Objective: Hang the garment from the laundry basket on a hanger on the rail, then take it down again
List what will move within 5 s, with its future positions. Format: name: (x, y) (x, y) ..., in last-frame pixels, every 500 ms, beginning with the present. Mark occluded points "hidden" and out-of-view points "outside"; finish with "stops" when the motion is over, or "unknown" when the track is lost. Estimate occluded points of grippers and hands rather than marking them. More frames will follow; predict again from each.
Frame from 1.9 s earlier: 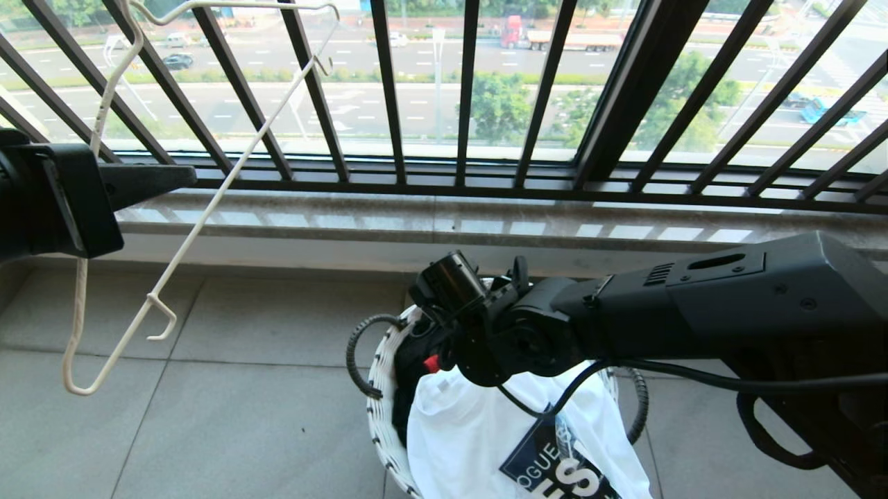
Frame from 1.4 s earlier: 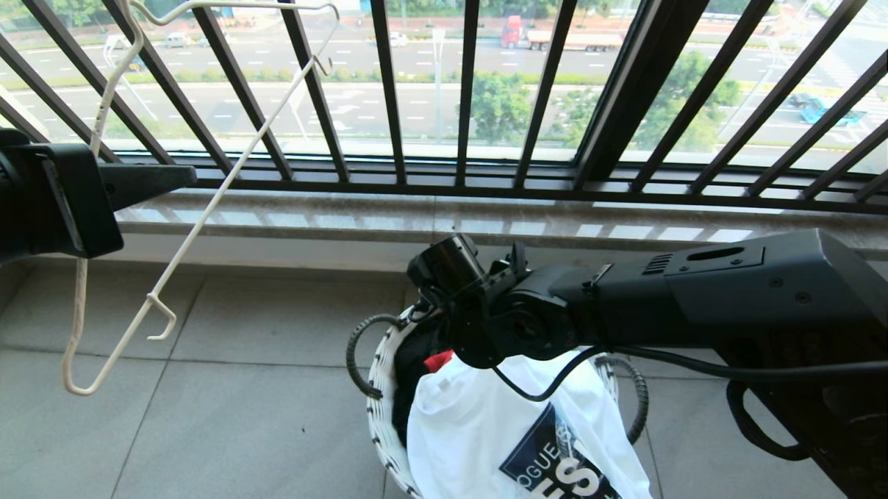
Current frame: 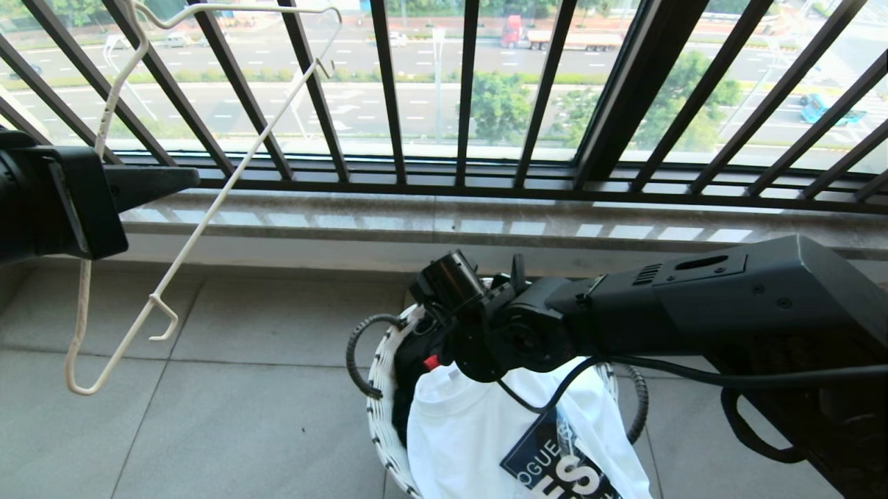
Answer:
white wire hanger: (186, 169) (188, 172) (183, 169) (194, 177) (216, 190) (241, 199) (258, 204) (261, 208) stops
white printed T-shirt: (524, 435) (524, 435) (524, 428) (524, 421) (523, 410) (522, 394) (522, 391) (522, 392) (521, 395) stops
robot's left gripper: (163, 176) (164, 178) (161, 177) (171, 184) (197, 202) (230, 224) (249, 244) (250, 249) stops
robot's right gripper: (508, 308) (507, 309) (510, 310) (510, 315) (493, 291) (506, 265) (511, 260) (512, 262) (510, 266) (507, 271) (505, 275)

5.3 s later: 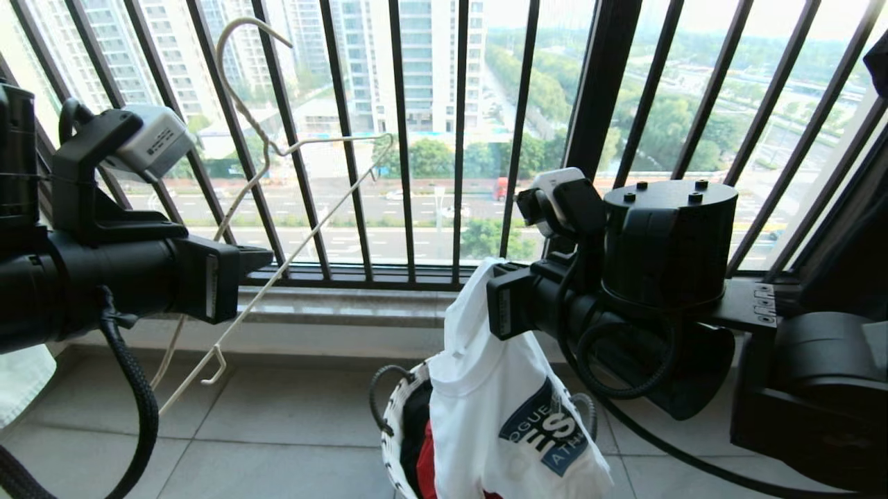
white wire hanger: (264, 213) (265, 215) (266, 216) (281, 252) (275, 291) (281, 315) (287, 330) (292, 330) (301, 320) (314, 304) (330, 286)
white printed T-shirt: (513, 396) (507, 396) (502, 396) (503, 391) (515, 377) (516, 374) (513, 373) (505, 375) (501, 369) (502, 360) (507, 353)
robot's left gripper: (252, 254) (252, 256) (253, 257) (265, 285) (251, 326) (219, 383) (229, 390) (241, 379) (255, 379) (257, 339) (285, 313)
robot's right gripper: (504, 276) (505, 278) (505, 278) (511, 269) (539, 239) (545, 230) (535, 227) (522, 236) (510, 237) (532, 206) (540, 198)

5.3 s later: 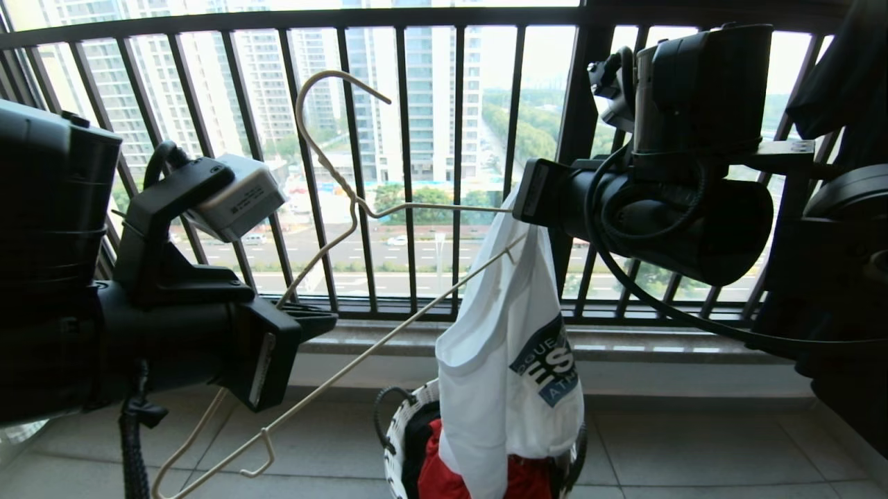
white wire hanger: (339, 277) (370, 262) (396, 252) (416, 243) (424, 235) (426, 226) (420, 218) (418, 214) (416, 208) (411, 205) (406, 199)
white printed T-shirt: (509, 349) (503, 339) (492, 328) (479, 320) (477, 311) (474, 302) (467, 294) (464, 292) (459, 289) (456, 286) (449, 278)
robot's left gripper: (313, 315) (338, 291) (357, 293) (387, 273) (406, 261) (403, 247) (405, 240) (406, 241) (403, 235) (401, 234) (392, 227)
robot's right gripper: (537, 197) (536, 183) (507, 177) (463, 164) (432, 185) (435, 207) (419, 220) (417, 221) (434, 210) stops

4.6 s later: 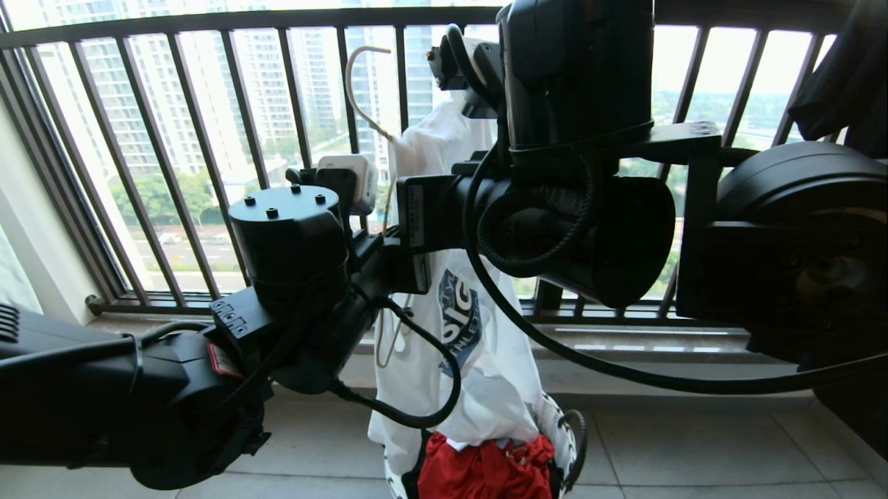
white wire hanger: (409, 204) (405, 197) (400, 190) (395, 182) (396, 179) (399, 182) (398, 213) (396, 245) (395, 275) (398, 305) (410, 332)
white printed T-shirt: (455, 286) (447, 276) (441, 269) (435, 263) (433, 263) (434, 268) (437, 289) (439, 310) (439, 329) (439, 343) (448, 357)
robot's left gripper: (398, 232) (391, 227) (384, 221) (380, 215) (378, 205) (389, 223) (384, 258) (376, 284) (363, 306) (353, 345) (353, 386)
robot's right gripper: (433, 204) (439, 203) (460, 203) (505, 190) (581, 182) (649, 184) (676, 159) (648, 127) (582, 126) (565, 179) (562, 221)

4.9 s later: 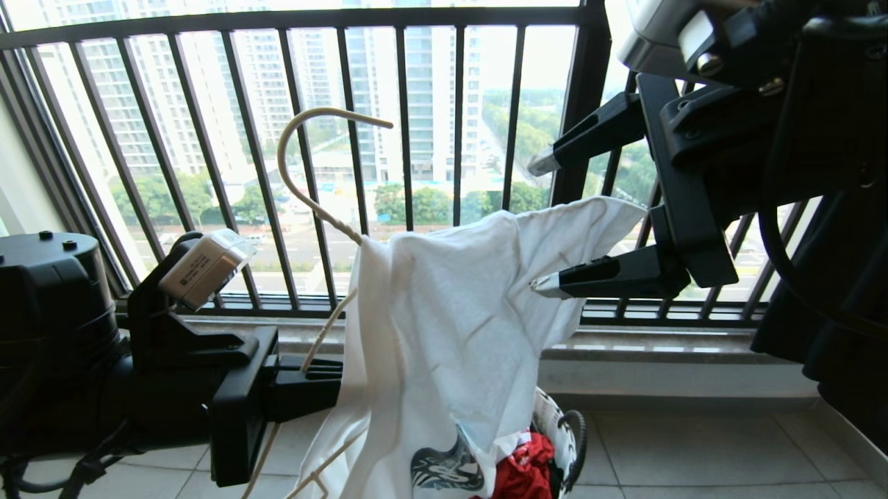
white wire hanger: (409, 330) (410, 338) (414, 333) (421, 329) (444, 324) (448, 315) (451, 305) (482, 267) (514, 228) (536, 192) (537, 166)
white printed T-shirt: (447, 356) (451, 360) (455, 357) (462, 357) (481, 366) (494, 364) (508, 362) (528, 342) (549, 312) (563, 286) (564, 268)
robot's left gripper: (353, 375) (347, 388) (342, 383) (341, 379) (342, 375) (343, 372) (298, 314) (235, 227) (177, 132) (209, 162) (296, 217)
robot's right gripper: (569, 214) (532, 244) (480, 235) (470, 254) (474, 264) (489, 265) (510, 264) (535, 238) (551, 205) (578, 171) (564, 141)

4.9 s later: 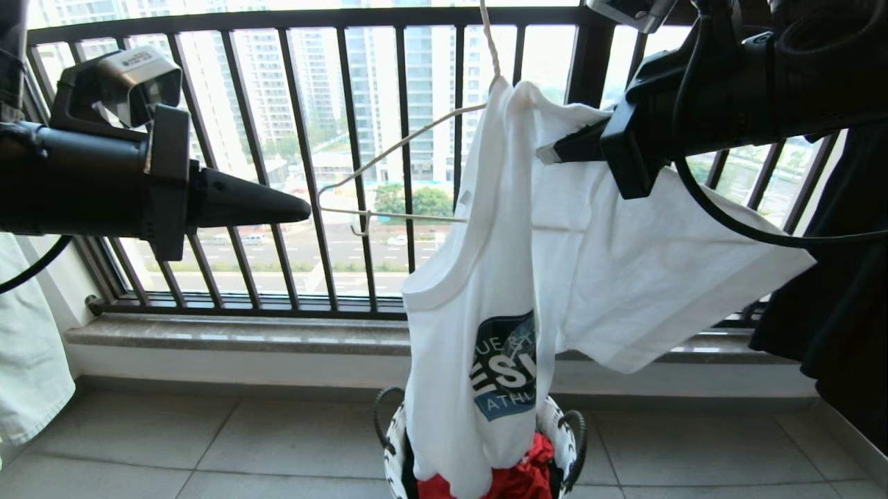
white wire hanger: (538, 169) (533, 159) (527, 146) (527, 134) (533, 132) (552, 140) (579, 155) (584, 185) (548, 229) (505, 263) (480, 272)
white printed T-shirt: (566, 272) (559, 258) (558, 252) (559, 245) (563, 243) (571, 249) (581, 259) (576, 279) (543, 312) (505, 340) (486, 353)
robot's left gripper: (277, 203) (338, 248) (367, 256) (375, 273) (374, 279) (366, 276) (342, 258) (324, 248) (312, 225) (319, 218) (334, 225)
robot's right gripper: (568, 147) (560, 140) (561, 126) (549, 116) (556, 109) (570, 106) (595, 113) (607, 138) (571, 189) (516, 223) (498, 257)

